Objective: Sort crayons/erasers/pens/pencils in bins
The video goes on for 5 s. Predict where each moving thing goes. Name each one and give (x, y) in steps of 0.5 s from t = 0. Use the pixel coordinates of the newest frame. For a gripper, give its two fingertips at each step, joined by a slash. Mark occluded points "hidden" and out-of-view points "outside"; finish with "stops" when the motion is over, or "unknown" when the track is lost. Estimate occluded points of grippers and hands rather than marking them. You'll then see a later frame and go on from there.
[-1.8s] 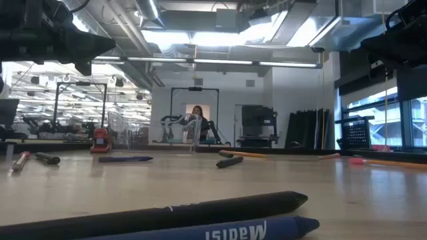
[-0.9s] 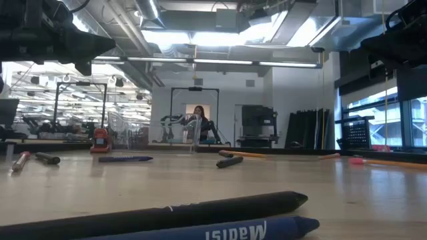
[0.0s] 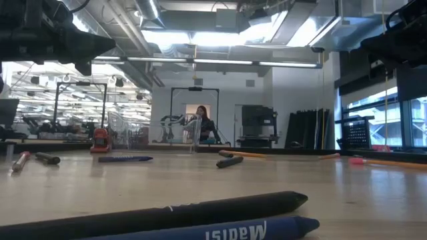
robot's left gripper: (115, 44)/(115, 44) (115, 29)/(115, 29) outside (139, 38)/(139, 38) (144, 33)/(144, 33) (146, 31)/(146, 31) (144, 54)/(147, 46) (134, 88)/(138, 81) (122, 130)/(120, 130) (125, 147)/(124, 149) (125, 160)/(125, 161)
robot's right gripper: (363, 46)/(361, 47) (363, 46)/(361, 47) (363, 46)/(361, 47) (368, 3)/(366, 5) outside outside outside outside stops

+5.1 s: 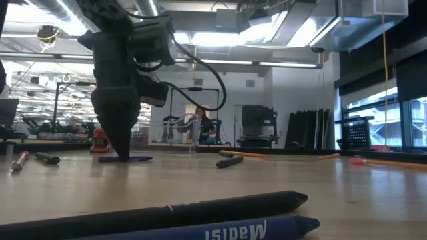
blue crayon: (125, 159) (126, 158) (126, 158) (126, 158) (142, 117) (154, 89) (163, 80) (165, 86) (165, 94) (165, 108) (163, 125)
robot's left gripper: (125, 161)/(125, 161) (118, 167)/(118, 167) (121, 166)/(121, 166) (126, 158)/(126, 158) (139, 126)/(139, 126) (161, 73)/(161, 73) (162, 76)/(162, 76) (164, 101)/(164, 101) (164, 101)/(164, 101) (164, 110)/(164, 110) (162, 127)/(162, 127)
robot's right gripper: outside outside outside outside outside outside outside outside outside outside (256, 3)/(255, 4)

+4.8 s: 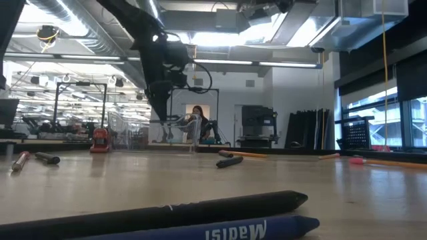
blue crayon: (164, 121) (162, 131) (162, 133) (162, 135) (162, 140) (162, 145) stops
robot's left gripper: (163, 123)/(163, 123) (160, 135)/(160, 135) (159, 135)/(159, 135) (158, 134)/(158, 135) (161, 118)/(162, 119) (144, 70)/(148, 67) (110, 46)/(110, 42) (83, 43)/(78, 38) (59, 101)/(51, 99) (65, 102)/(59, 101) (73, 102)/(66, 100)
robot's right gripper: (256, 2)/(256, 3) (255, 3)/(255, 4) (255, 2)/(254, 3) (254, 1)/(253, 2) (254, 1)/(254, 2) (254, 1)/(254, 2) (255, 1)/(255, 2) outside outside outside outside

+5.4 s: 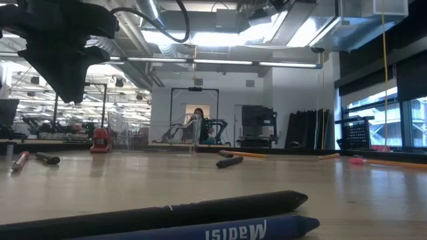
black pen: (47, 158) (47, 158) (47, 158) (47, 158) (47, 158) (47, 158) (47, 158) (47, 158) (46, 158) (43, 158) (36, 158)
pencil with pink eraser cap: (21, 161) (21, 161) (21, 161) (21, 161) (21, 161) (21, 161) (21, 161) (21, 161) (21, 161) (20, 161) (10, 163)
robot's left gripper: (78, 101)/(70, 100) (77, 101)/(71, 100) (79, 107)/(70, 106) (59, 136)/(46, 136) (56, 147)/(41, 148) (57, 151)/(42, 152) (55, 154)/(39, 157) (60, 154)/(45, 156) (55, 155)/(38, 157) (53, 161)/(36, 163) (47, 162)/(42, 163)

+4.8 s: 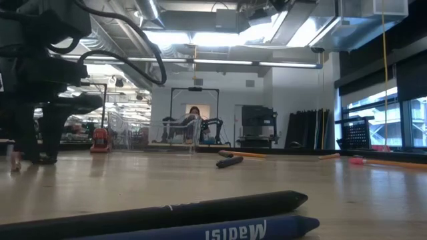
black pen: (38, 158) (33, 157) (58, 145) (65, 139) (65, 143) (59, 156) (59, 156) (57, 157) (54, 158) (55, 158) (59, 156)
pencil with pink eraser cap: (15, 161) (3, 165) stops
robot's left gripper: (50, 162)/(37, 163) (51, 161)/(49, 161) (92, 133)/(91, 133) (115, 100)/(114, 100) (94, 140)/(94, 140) (88, 154)/(88, 154) (89, 155)/(85, 155) (90, 154)/(84, 156) (87, 167)/(81, 169) (87, 167)/(86, 167) (89, 161)/(88, 161)

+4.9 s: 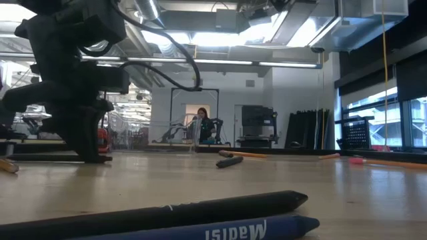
black pen: (58, 157) (61, 151) (58, 112) (55, 73) (37, 2) hidden hidden hidden hidden hidden hidden
robot's left gripper: (89, 162)/(88, 163) (95, 152)/(94, 152) (109, 116)/(108, 116) (111, 75)/(110, 75) outside outside outside outside outside outside outside

